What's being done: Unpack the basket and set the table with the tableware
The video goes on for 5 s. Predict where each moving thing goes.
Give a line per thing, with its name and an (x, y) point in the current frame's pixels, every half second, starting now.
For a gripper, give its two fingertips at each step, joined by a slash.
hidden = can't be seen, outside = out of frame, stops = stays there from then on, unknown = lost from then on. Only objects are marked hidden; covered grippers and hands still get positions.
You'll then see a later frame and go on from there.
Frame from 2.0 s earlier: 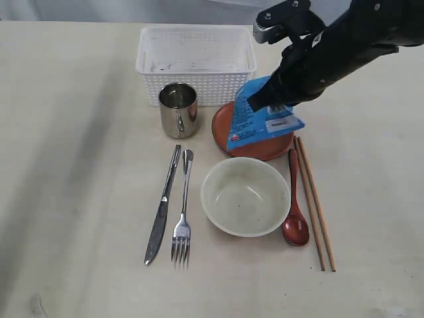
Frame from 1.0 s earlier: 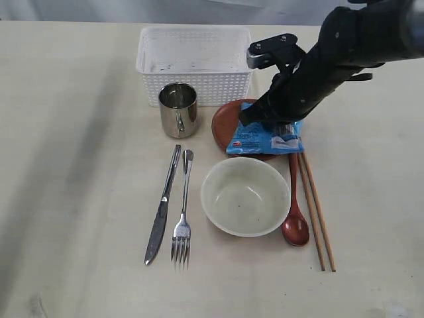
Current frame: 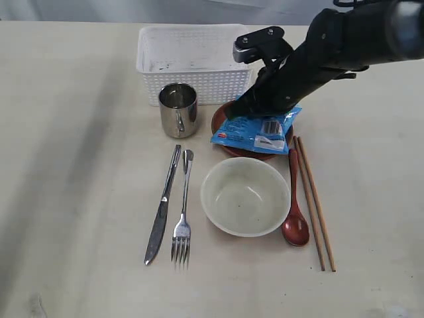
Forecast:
blue snack packet: (257, 127) (257, 127) (259, 127) (261, 125) (266, 123) (276, 121) (282, 119) stops
brown plate: (252, 130) (252, 130) (252, 130) (255, 129) (262, 127) (271, 126) (278, 125) stops
robot's left gripper: outside outside outside outside outside outside outside outside (79, 1)/(79, 1) stops
robot's right gripper: (250, 116)/(250, 116) (216, 110)/(216, 110) (204, 123)/(204, 123) (203, 135)/(203, 135) (205, 134)/(205, 134) (224, 129)/(224, 129) (250, 78)/(250, 78) (337, 109)/(337, 109) (311, 173)/(331, 174) (288, 179)/(308, 181) (298, 182)/(299, 182)

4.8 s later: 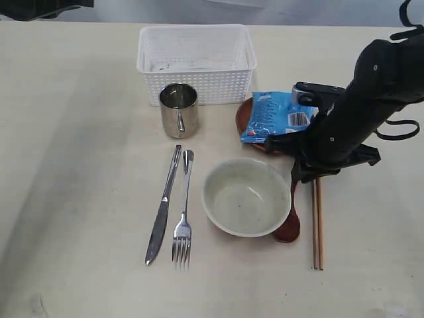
red-brown wooden spoon: (291, 199) (292, 200) (292, 200) (292, 200) (292, 200) (296, 211) stops
robot's right gripper: (294, 179)/(301, 179) (304, 190)/(304, 190) (291, 179)/(313, 181) (286, 174)/(309, 178) (289, 176)/(304, 179) (291, 184)/(301, 186) (277, 187)/(302, 190) (322, 163)/(351, 163) (315, 171)/(336, 172) (318, 169)/(339, 170) (319, 179)/(340, 181)

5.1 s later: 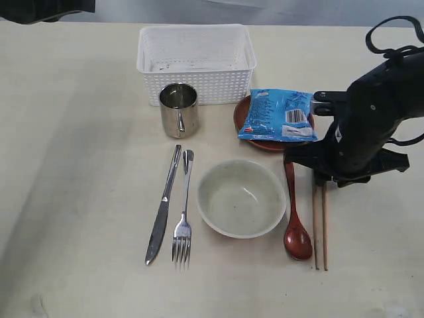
wooden chopstick: (325, 203) (341, 202) (356, 165) (306, 160) (258, 191) (229, 212) (226, 213) (228, 214) (232, 214) stops
wooden chopstick: (315, 202) (315, 202) (315, 202) (315, 202) (315, 202) (315, 202) (315, 202) (315, 202) (315, 202) (336, 197) (326, 195)
robot's left gripper: (81, 4)/(81, 4) (81, 4)/(81, 4) (81, 4)/(81, 4) (82, 5)/(82, 5) (83, 8)/(83, 8) (84, 9)/(84, 9) stops
robot's right gripper: (319, 181)/(341, 182) (329, 184)/(333, 184) (365, 127)/(370, 127) (281, 125)/(286, 125) (232, 172)/(237, 172) (226, 183)/(231, 183) (218, 179)/(239, 182) (296, 129)/(336, 128) (308, 177)/(341, 182) (331, 194)/(334, 195) (285, 161)/(289, 161)

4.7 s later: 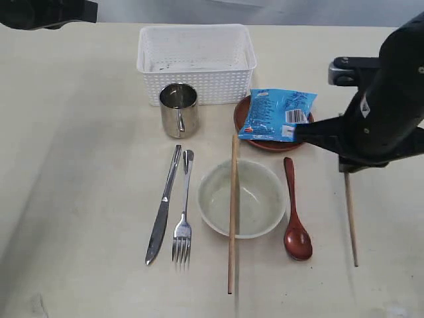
wooden chopstick: (233, 214) (233, 214) (233, 214) (233, 214) (233, 214) (233, 214) (245, 214) (247, 214) (247, 214) stops
wooden chopstick: (349, 194) (305, 196) (261, 197) (250, 197) (250, 197) (250, 197) (249, 196) (240, 197) (239, 197) stops
robot's right gripper: (343, 167)/(347, 167) (259, 170)/(263, 170) (248, 172)/(256, 174) (231, 165)/(263, 170) (220, 176)/(253, 180) (223, 190)/(256, 192) (236, 193)/(244, 193) (224, 191)/(256, 195) (216, 197)/(247, 203) (214, 200)/(246, 205) (215, 198)/(247, 202)

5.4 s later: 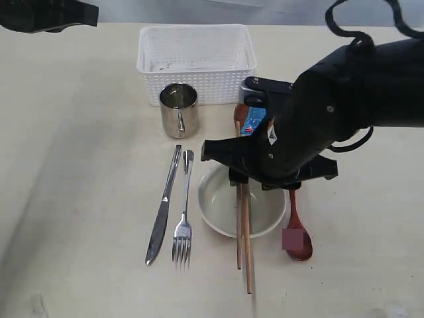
wooden chopstick: (246, 214) (246, 214) (246, 214) (246, 214) (246, 214) (246, 204) (245, 194) stops
robot's right gripper: (231, 183)/(264, 187) (234, 157)/(268, 158) (277, 203)/(299, 193) outside outside (247, 302)/(247, 302) (239, 278)/(239, 278) (239, 277)/(239, 277) (226, 240)/(226, 240) (285, 173)/(285, 173) (327, 22)/(327, 22)

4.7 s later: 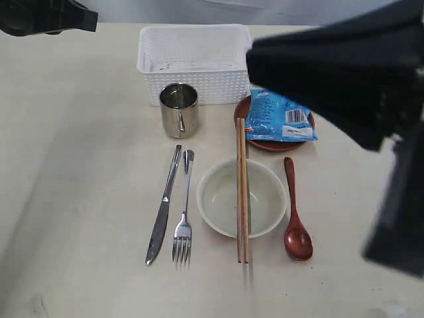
robot's left gripper: (86, 17)/(86, 17) (86, 17)/(86, 17) (86, 17)/(86, 17) (86, 17)/(86, 17) (86, 17)/(86, 17) (86, 17)/(86, 17) (86, 17)/(86, 17) (86, 17)/(86, 17) (84, 17)/(84, 17) outside outside
robot's right gripper: (254, 61)/(254, 61) outside outside outside outside outside outside outside stops

